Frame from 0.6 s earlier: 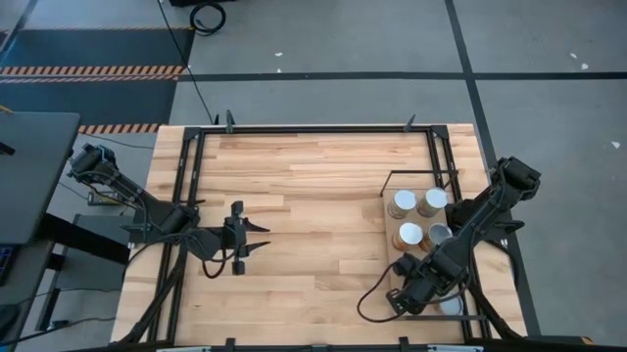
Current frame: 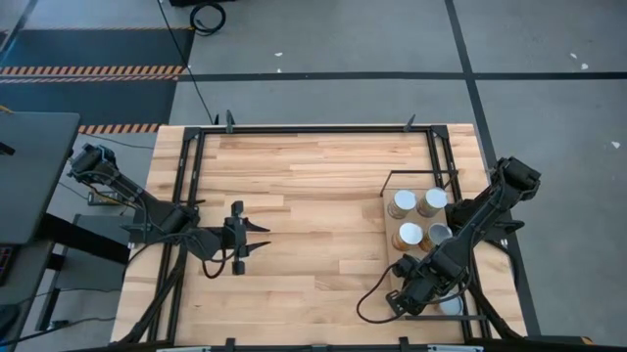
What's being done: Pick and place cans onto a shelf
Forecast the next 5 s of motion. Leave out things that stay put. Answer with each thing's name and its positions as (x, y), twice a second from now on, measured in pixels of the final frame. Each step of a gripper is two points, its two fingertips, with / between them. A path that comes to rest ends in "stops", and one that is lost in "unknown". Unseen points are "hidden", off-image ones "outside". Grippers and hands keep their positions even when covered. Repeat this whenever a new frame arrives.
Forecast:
robot's left gripper: (270, 231)/(270, 241) (271, 229)/(271, 239) (272, 228)/(273, 239) (272, 228)/(273, 239) (272, 228)/(273, 239) (272, 228)/(273, 239) (272, 228)/(272, 239) (275, 222)/(275, 232) (285, 205)/(285, 215) (260, 178)/(262, 186) (248, 184)/(249, 192)
robot's right gripper: (413, 303)/(413, 303) (432, 300)/(432, 300) (452, 310)/(452, 310) (451, 302)/(451, 302) (447, 303)/(447, 303) (447, 306)/(447, 306) (445, 305)/(446, 304) (431, 297)/(431, 297) (382, 233)/(382, 233) (376, 216)/(376, 216) (404, 225)/(404, 225)

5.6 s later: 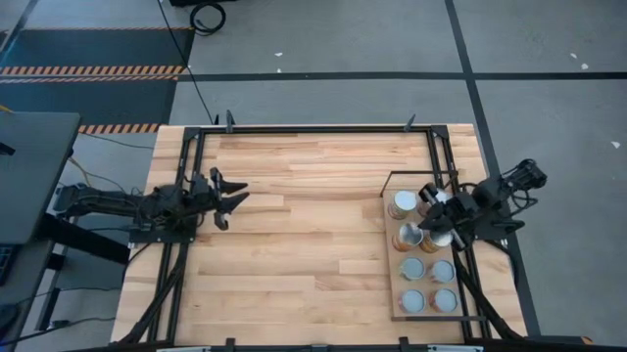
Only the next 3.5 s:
robot's right gripper: (418, 227)/(417, 226) (402, 217)/(402, 217) (394, 208)/(394, 207) (392, 203)/(391, 203) stops

